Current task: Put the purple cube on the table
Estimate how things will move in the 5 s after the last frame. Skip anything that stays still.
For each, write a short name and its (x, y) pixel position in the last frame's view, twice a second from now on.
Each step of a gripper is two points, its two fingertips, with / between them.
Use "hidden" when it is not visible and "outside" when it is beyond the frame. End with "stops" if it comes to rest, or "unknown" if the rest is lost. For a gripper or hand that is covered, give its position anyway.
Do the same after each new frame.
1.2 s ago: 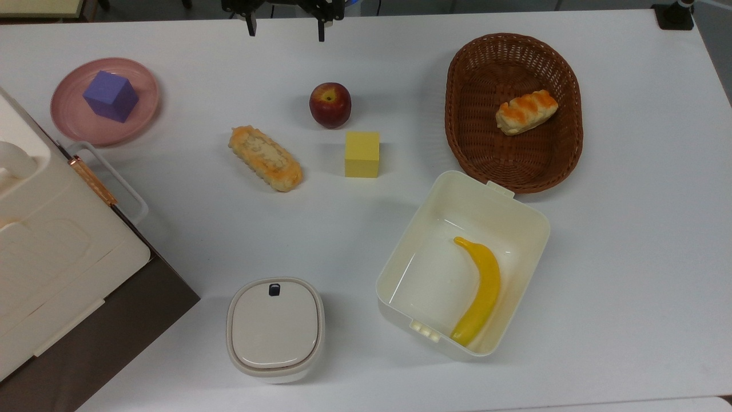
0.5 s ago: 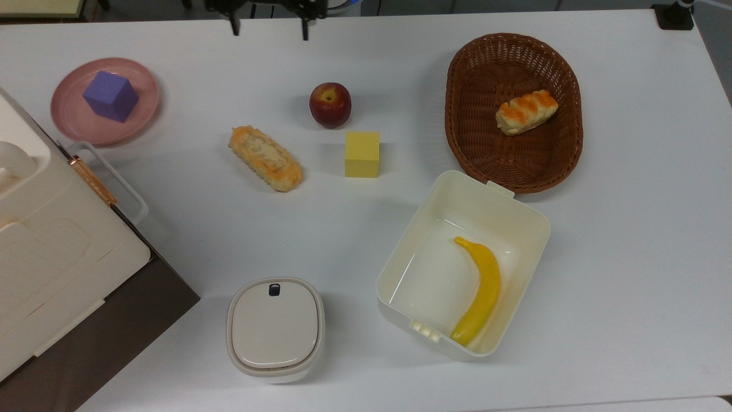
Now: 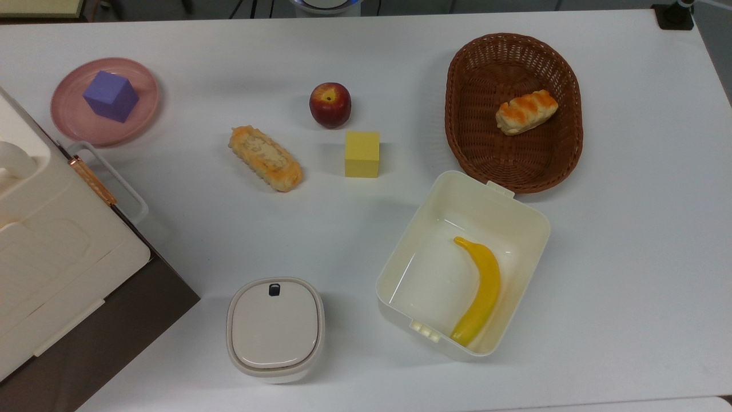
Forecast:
purple cube: (111, 96) (111, 96) (111, 96) (111, 96) (111, 96) (111, 96) (106, 93) (168, 113) (251, 140) (315, 138) (318, 164)
black robot gripper: outside outside outside (58, 54)/(105, 68) (80, 83)/(126, 96) (89, 93)/(127, 104) (88, 90)/(120, 99) (149, 109)/(185, 113) (231, 136)/(271, 134) (294, 136)/(335, 130) (300, 135)/(359, 130)

